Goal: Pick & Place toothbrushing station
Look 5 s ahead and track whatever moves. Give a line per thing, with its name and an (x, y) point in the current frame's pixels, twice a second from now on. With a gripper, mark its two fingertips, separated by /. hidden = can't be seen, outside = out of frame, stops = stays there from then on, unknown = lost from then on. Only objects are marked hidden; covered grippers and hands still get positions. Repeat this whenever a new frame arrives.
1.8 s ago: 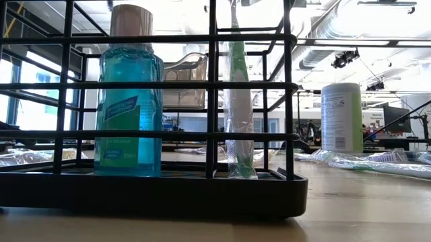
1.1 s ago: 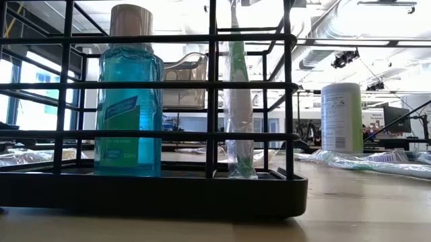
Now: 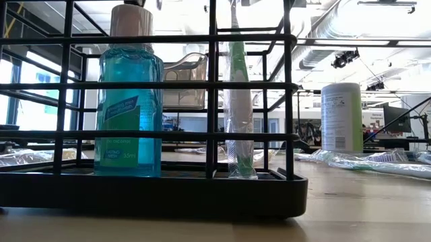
wrapped gray and black toothbrush: hidden hidden hidden hidden hidden (88, 4) (90, 19) (95, 34) (100, 50) (101, 58) (94, 66)
left gripper: outside outside outside outside outside outside outside outside (114, 5)/(120, 6) (116, 12)/(123, 13) (116, 15)/(124, 18)

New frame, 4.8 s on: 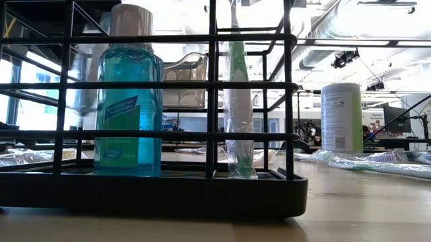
wrapped gray and black toothbrush: (98, 59) (88, 77) (79, 92) (72, 96) stops
left gripper: (116, 15)/(123, 16) (114, 16)/(125, 20) (112, 17)/(127, 24) (112, 17)/(128, 24) (110, 4)/(126, 11) outside outside outside outside outside outside
right gripper: outside outside outside outside outside outside outside outside (373, 61)/(395, 68) (406, 105)/(430, 106) (413, 116)/(421, 116)

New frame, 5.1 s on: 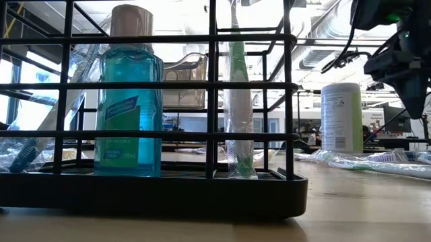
wrapped purple-bristled toothbrush: (352, 158) (352, 158) (352, 158) (352, 158) (352, 158) (352, 158) (353, 158) (344, 114) (335, 70) hidden hidden
right gripper: (414, 118)/(420, 118) (395, 106)/(418, 112) (354, 95)/(368, 111) (346, 130)/(362, 136) (340, 145)/(356, 148) (343, 155)/(355, 156) (350, 157)/(357, 157) (342, 114)/(346, 114) (332, 72)/(336, 70) outside outside

